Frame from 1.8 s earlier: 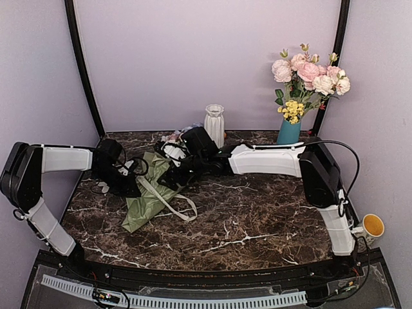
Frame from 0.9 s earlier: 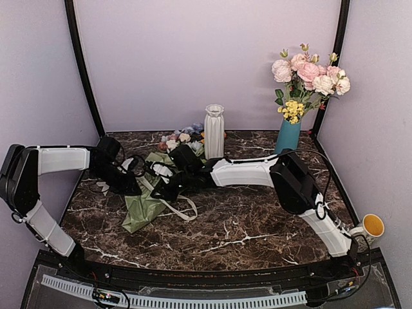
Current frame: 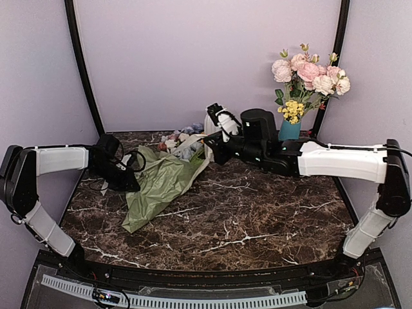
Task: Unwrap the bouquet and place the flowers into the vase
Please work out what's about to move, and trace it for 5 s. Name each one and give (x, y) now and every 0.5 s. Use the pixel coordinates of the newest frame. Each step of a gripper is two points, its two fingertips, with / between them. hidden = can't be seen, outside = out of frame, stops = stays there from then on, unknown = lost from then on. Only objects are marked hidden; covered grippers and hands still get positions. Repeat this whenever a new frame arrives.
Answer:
cream ribbon: (182, 162) (191, 183) (197, 187) (198, 187) (198, 187) (198, 187) (198, 187) (198, 187) (198, 187) (197, 187) (194, 187)
green and peach wrapping paper: (158, 183) (157, 183) (156, 181) (156, 179) (168, 186) (169, 187) (175, 194) (179, 199) (178, 202) (174, 198) (169, 193)
robot's left gripper: (137, 189)/(139, 189) (136, 180)/(140, 179) (123, 162)/(139, 158) (141, 153)/(142, 152) (179, 151)/(180, 150) (175, 134)/(182, 133) (143, 155)/(154, 156) (152, 178)/(164, 180) (154, 178)/(156, 178) (136, 175)/(136, 175) (145, 157)/(151, 152)
robot's right gripper: (205, 139)/(205, 139) (262, 165)/(266, 165) (242, 159)/(265, 159) (240, 149)/(263, 149) (217, 141)/(239, 137) (229, 146)/(251, 144) (217, 161)/(238, 155) (216, 199)/(236, 196) (222, 216)/(242, 213) (216, 192)/(235, 189) (206, 178)/(223, 172)

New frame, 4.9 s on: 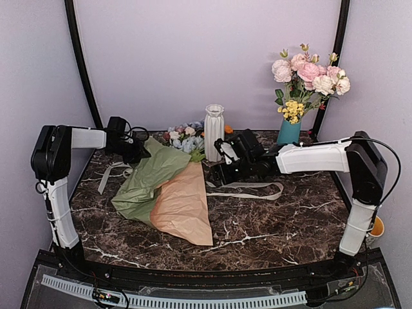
green and peach wrapping paper: (169, 193) (169, 193) (169, 193) (169, 193) (167, 193) (161, 192) (156, 190) (154, 191) stops
robot's left gripper: (147, 159)/(150, 156) (141, 146)/(153, 146) (152, 177)/(162, 180) (160, 184)/(162, 186) (153, 168)/(153, 169) (119, 146)/(120, 147) (92, 155)/(92, 156) (81, 166)/(85, 167) (78, 164)/(86, 165) (73, 154)/(81, 152) (87, 128)/(95, 124)
robot's right gripper: (208, 178)/(225, 173) (194, 181)/(209, 174) (200, 181)/(216, 176) (203, 185)/(220, 180) (203, 184)/(220, 180) (202, 184)/(218, 179) (201, 183)/(218, 178) (188, 174)/(203, 167) (163, 178)/(176, 170) (138, 212)/(146, 198) (132, 228)/(137, 211)

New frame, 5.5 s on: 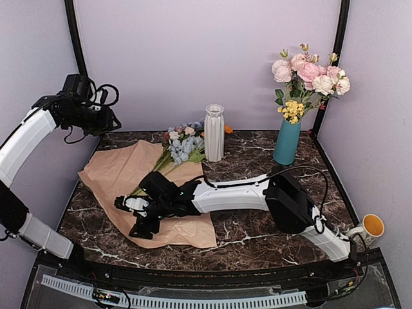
green and peach wrapping paper: (150, 193) (143, 199) stops
orange poppy stem: (182, 162) (182, 162) (182, 162) (182, 162) (182, 162) (182, 162) (178, 161) (176, 155) (176, 144) (177, 131) (176, 116)
robot's left gripper: (113, 129)/(120, 126) (105, 185)/(114, 183) (113, 178)/(123, 176) (149, 162)/(154, 162) (166, 174)/(170, 175) (162, 174)/(165, 176) (163, 177)/(164, 177) (165, 172)/(166, 172) (168, 157)/(169, 157) (170, 148)/(171, 147) (168, 139)/(169, 139)
robot's right gripper: (131, 236)/(135, 216) (151, 198)/(164, 181) (185, 159)/(208, 152) (217, 154)/(240, 156) (216, 150)/(239, 151) (219, 156)/(241, 158) (219, 156)/(241, 159) (219, 153)/(241, 156) (215, 147)/(236, 151) (201, 131)/(218, 135) (181, 124)/(193, 127)

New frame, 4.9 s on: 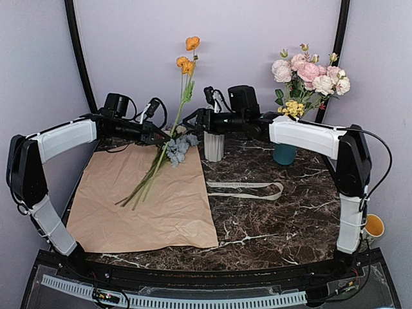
orange poppy stem: (176, 117) (177, 114) (175, 112) (182, 95) (197, 70) (218, 53) (242, 41) (242, 52) (228, 81) (230, 87) (230, 87)
robot's left gripper: (169, 139)/(169, 139) (170, 139)/(170, 139) (169, 142)/(169, 142) (162, 135)/(167, 136) (129, 123)/(146, 125) (119, 133)/(137, 134) (124, 141)/(141, 143) (125, 145)/(141, 148) (124, 151)/(140, 154) (127, 160)/(141, 161) (140, 167)/(147, 167)
robot's right gripper: (183, 122)/(195, 125) (172, 125)/(178, 126) (173, 127)/(174, 127) (174, 126)/(174, 126) (186, 99)/(187, 99) (229, 36)/(230, 36) (246, 50)/(246, 50) (239, 65)/(239, 65) (219, 92)/(234, 95) (217, 98)/(238, 104) (216, 103)/(236, 109)

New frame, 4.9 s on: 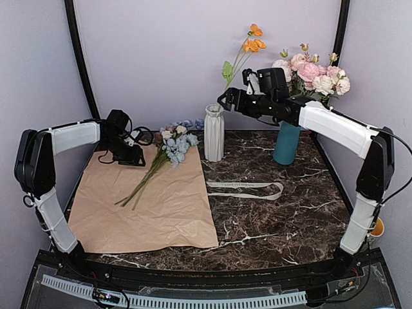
pale blue flower stem: (164, 167) (164, 167) (164, 167) (165, 167) (163, 166) (165, 171) (164, 169) (163, 157) (163, 145) (165, 130) (167, 119)
robot's left gripper: (137, 164)/(145, 165) (147, 175)/(153, 175) (148, 180)/(153, 181) (150, 180)/(151, 180) (152, 180)/(153, 180) (154, 183)/(161, 183) (153, 185)/(160, 185) (157, 180)/(158, 181) (153, 157)/(153, 156) (159, 145)/(158, 144) (158, 134)/(158, 133)
robot's right gripper: (218, 100)/(238, 106) (215, 109)/(235, 115) (218, 112)/(238, 119) (218, 112)/(238, 118) (216, 110)/(235, 117) (211, 117)/(229, 124) (211, 122)/(230, 128) (212, 122)/(230, 128) (210, 121)/(228, 127) (209, 120)/(226, 126) (194, 110)/(209, 115)

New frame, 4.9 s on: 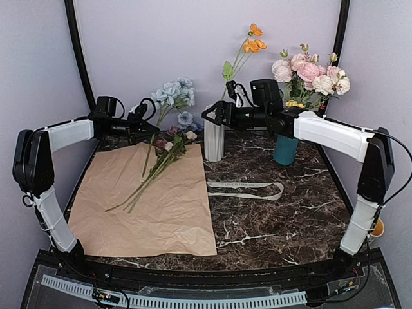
pale blue flower stem: (166, 120) (170, 118) (174, 118) (177, 123) (193, 95) (210, 65) (223, 48) (230, 51) (236, 58) (231, 79) (227, 97)
robot's left gripper: (158, 133)/(158, 132) (162, 134)/(162, 134) (167, 142)/(168, 141) (168, 148)/(169, 148) (157, 145)/(166, 145) (136, 132)/(153, 135) (135, 136)/(151, 138) (134, 137)/(150, 139) (135, 138)/(151, 140) (134, 142)/(150, 145) (134, 161)/(147, 164)
robot's right gripper: (202, 116)/(218, 121) (174, 115)/(185, 119) (171, 113)/(177, 117) (174, 116)/(177, 118) (176, 107)/(176, 107) (191, 68)/(192, 67) (226, 36)/(227, 36) (234, 44)/(235, 44) (229, 60)/(230, 60) (217, 97)/(233, 100) (212, 107)/(235, 112)

